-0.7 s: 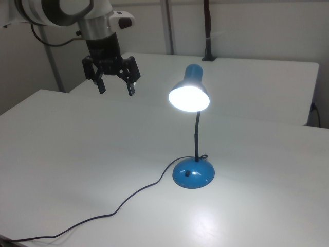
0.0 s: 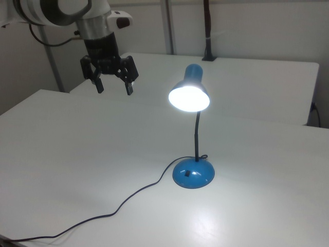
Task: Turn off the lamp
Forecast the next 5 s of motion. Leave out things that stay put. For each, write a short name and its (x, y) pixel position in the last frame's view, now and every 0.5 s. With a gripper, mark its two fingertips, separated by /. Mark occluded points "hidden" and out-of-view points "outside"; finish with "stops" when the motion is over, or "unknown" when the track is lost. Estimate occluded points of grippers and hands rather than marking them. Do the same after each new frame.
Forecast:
gripper: (130, 94)/(104, 92) (132, 107)/(102, 108) (161, 146)/(132, 149) (162, 166)/(157, 166) (174, 169)/(174, 169) (187, 173)/(187, 173) (189, 177)/(189, 177) (188, 177)/(188, 177) (189, 177)/(189, 177) (189, 178)/(188, 178) (176, 193)/(175, 193)

